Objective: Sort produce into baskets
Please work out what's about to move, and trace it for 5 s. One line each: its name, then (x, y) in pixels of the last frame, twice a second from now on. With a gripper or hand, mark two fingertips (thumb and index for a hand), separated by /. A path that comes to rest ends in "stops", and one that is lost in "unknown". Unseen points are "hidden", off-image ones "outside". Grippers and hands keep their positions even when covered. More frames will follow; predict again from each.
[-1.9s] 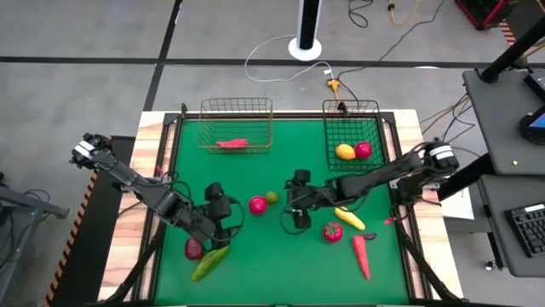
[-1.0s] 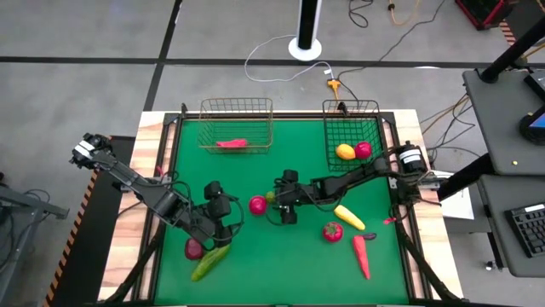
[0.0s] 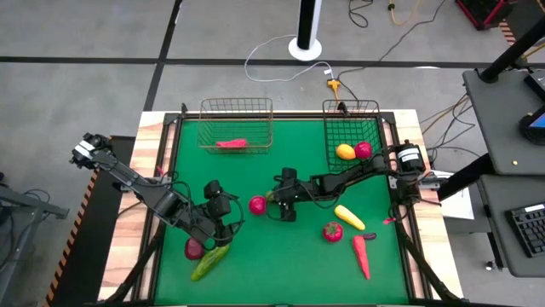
small green lime: (272, 197) (280, 185) (317, 144) (341, 121) (347, 121) (349, 128) (349, 129) (348, 133) (348, 136) (348, 136) hidden
robot's left gripper: (239, 199)/(245, 220) (239, 200)/(245, 221) (239, 203)/(244, 223) (239, 203)/(244, 223) (239, 202)/(244, 223) (239, 202)/(244, 223) (241, 205)/(247, 225) (241, 204)/(247, 225) (241, 206)/(247, 226) (228, 235)/(235, 250) (211, 234)/(222, 251)
robot's right gripper: (271, 200)/(272, 191) (276, 193)/(277, 185) (315, 144)/(320, 137) (339, 124)/(346, 121) (347, 131)/(354, 129) (349, 132)/(356, 129) (345, 127)/(352, 124) (344, 128)/(351, 125) (342, 128)/(353, 124) (334, 127)/(346, 121) (325, 141)/(336, 132)

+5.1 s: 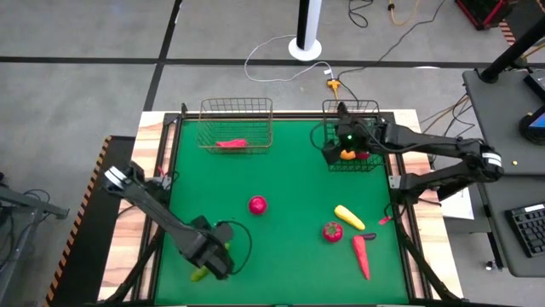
green cucumber: (210, 262) (210, 262) (210, 262) (211, 263) hidden (230, 160) (225, 142) (223, 127) (228, 128) (234, 128) (239, 125)
hand on the left: outside outside outside outside outside outside outside (207, 305)/(213, 298) (210, 305)/(219, 294) (213, 305)/(225, 291) (213, 305)/(219, 292)
robot's left gripper: (211, 236)/(222, 254) (214, 240)/(225, 257) (217, 243)/(225, 255) (229, 251)/(232, 260) (241, 215)/(242, 225) (242, 145)/(242, 154) (241, 110)/(240, 119) (241, 126)/(239, 133) (251, 122)/(249, 130) (251, 123)/(250, 132) (250, 117)/(250, 129)

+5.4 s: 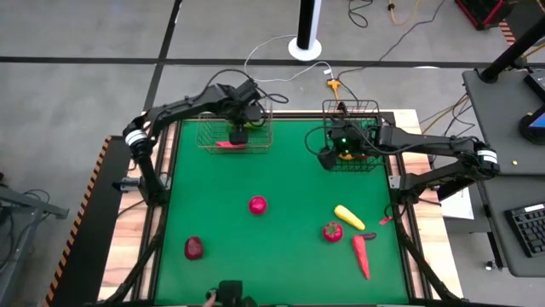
long red carrot: (361, 255) (361, 255) (361, 255) (361, 255) (361, 255) (361, 255) (361, 255) (361, 256) (362, 258) (359, 258) (330, 234)
robot's left gripper: (245, 118)/(245, 131) (250, 130)/(252, 145) (244, 177)/(247, 193) (241, 194)/(246, 210) (241, 190)/(246, 206) (241, 190)/(246, 206) (241, 190)/(246, 206) (241, 190)/(246, 206) (241, 190)/(246, 206) (243, 192)/(248, 208) (264, 217)/(264, 233)
robot's right gripper: (320, 148)/(329, 139) (319, 172)/(327, 162) (332, 209)/(339, 199) (357, 234)/(367, 227) (371, 254)/(383, 246) (361, 269)/(373, 259) (360, 266)/(372, 257) (359, 266)/(368, 257) (361, 265)/(368, 259) (367, 272)/(371, 268) (336, 245)/(338, 240)

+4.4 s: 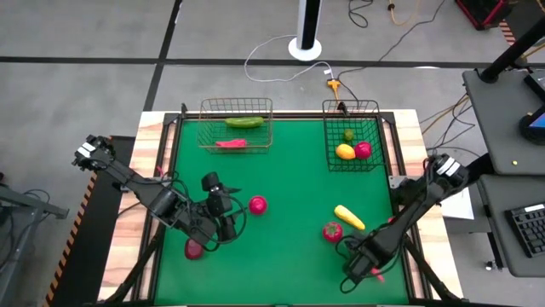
long red carrot: (365, 263) (336, 239) (304, 224) (278, 223) (267, 212) (258, 188) (248, 164) (239, 133) (235, 121) (235, 125) (237, 131)
robot's left gripper: (242, 191)/(247, 207) (261, 216)/(261, 233) (270, 214)/(271, 231) (274, 218)/(274, 235) (275, 215)/(275, 231) (275, 218)/(275, 225) (262, 191)/(263, 199) (241, 126)/(244, 132) (237, 117)/(237, 122) (243, 123)/(243, 128) (242, 121)/(243, 131)
robot's right gripper: (367, 269)/(371, 265) (344, 254)/(347, 249) (297, 225)/(297, 218) (277, 223)/(277, 217) (271, 225)/(271, 218) (272, 227)/(272, 213) (289, 216)/(290, 198) stops

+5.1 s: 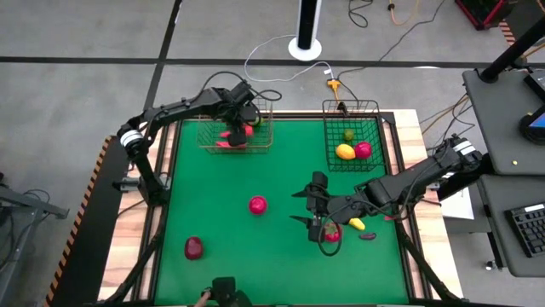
robot's left gripper: (242, 120)/(243, 131) (253, 127)/(255, 139) (254, 164)/(256, 180) (250, 193)/(254, 208) (251, 194)/(255, 209) (251, 194)/(255, 209) (251, 194)/(255, 209) (251, 194)/(255, 209) (252, 194)/(256, 209) (250, 193)/(256, 208) (244, 198)/(249, 213)
robot's right gripper: (290, 215)/(292, 196) (296, 215)/(298, 198) (303, 228)/(303, 211) (329, 237)/(327, 220) (335, 245)/(335, 226) (334, 249)/(333, 227) (334, 244)/(333, 222) (333, 245)/(332, 225) (326, 246)/(325, 228) (300, 203)/(302, 184) (314, 138)/(323, 124)

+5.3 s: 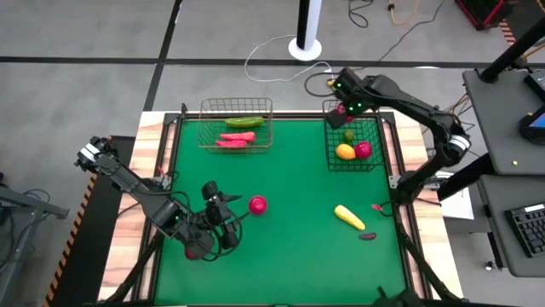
red tomato with green stem: (344, 113) (342, 125) (341, 128) (339, 130) (337, 132) hidden hidden (336, 133) stops
robot's right gripper: (336, 119)/(350, 110) (333, 128)/(346, 121) (331, 129)/(345, 123) (331, 129)/(345, 123) (329, 130)/(344, 123) (326, 119)/(340, 111) (328, 183)/(336, 166) (356, 224)/(364, 206) (356, 226)/(364, 208) (351, 226)/(359, 209) (350, 223)/(353, 216)

